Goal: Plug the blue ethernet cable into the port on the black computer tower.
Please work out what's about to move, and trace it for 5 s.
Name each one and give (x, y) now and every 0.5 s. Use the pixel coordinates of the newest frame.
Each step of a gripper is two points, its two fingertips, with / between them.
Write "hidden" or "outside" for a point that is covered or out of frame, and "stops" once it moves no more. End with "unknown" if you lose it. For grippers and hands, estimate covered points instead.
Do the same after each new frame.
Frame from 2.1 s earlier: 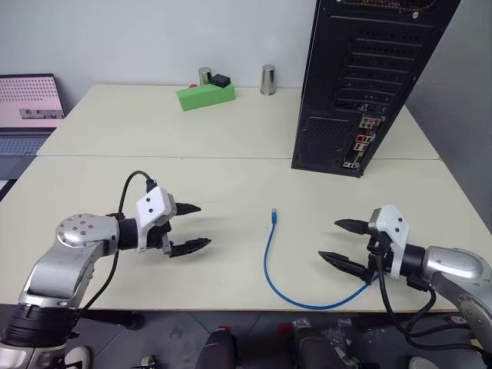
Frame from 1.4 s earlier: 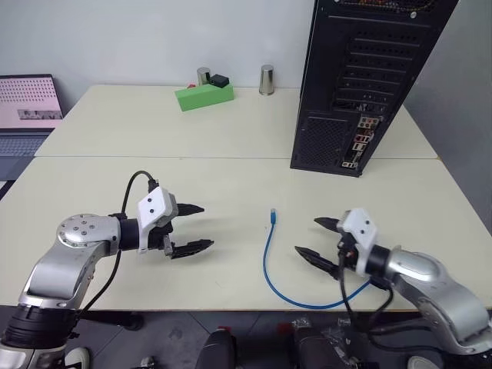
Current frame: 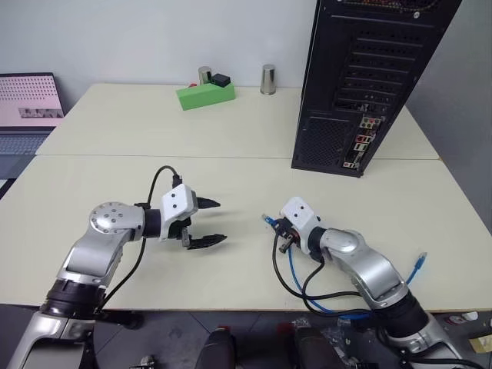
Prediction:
blue ethernet cable: (338, 281) (340, 281) (340, 279) (342, 279) (347, 280) (354, 279) (358, 278) (359, 278) (371, 273) (389, 253) (392, 244)
left gripper: (221, 204)/(228, 237) (235, 214)/(237, 238) (247, 224)/(246, 237) (254, 229)/(253, 235) (263, 228)/(261, 235) (271, 222)/(268, 230) (274, 217)/(270, 228) (274, 212)/(271, 228) (269, 197)/(271, 224) (277, 165)/(294, 190) (275, 153)/(297, 173)
right gripper: (274, 221)/(271, 224) (266, 225)/(263, 231) (260, 227)/(258, 233) (266, 227)/(263, 236) (287, 223)/(282, 239) (280, 222)/(273, 236) (275, 223)/(269, 233) (275, 222)/(271, 229) (295, 209)/(293, 213) (347, 165)/(344, 168) (361, 147)/(357, 150)

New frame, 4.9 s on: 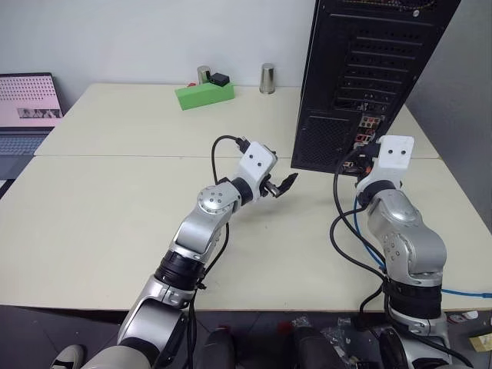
blue ethernet cable: (392, 245) (393, 241) (394, 239) (394, 238) (394, 238) (393, 238) (393, 237) (394, 236) (393, 234) (393, 234) (397, 238)
right gripper: (361, 148)/(357, 151) (363, 143)/(359, 146) (364, 141)/(360, 144) (365, 141)/(361, 144) (366, 141)/(362, 144) (365, 143)/(361, 146) (365, 141)/(361, 145) (365, 140)/(361, 143) (364, 138)/(360, 141) (367, 138)/(355, 143) (376, 151)/(353, 155)

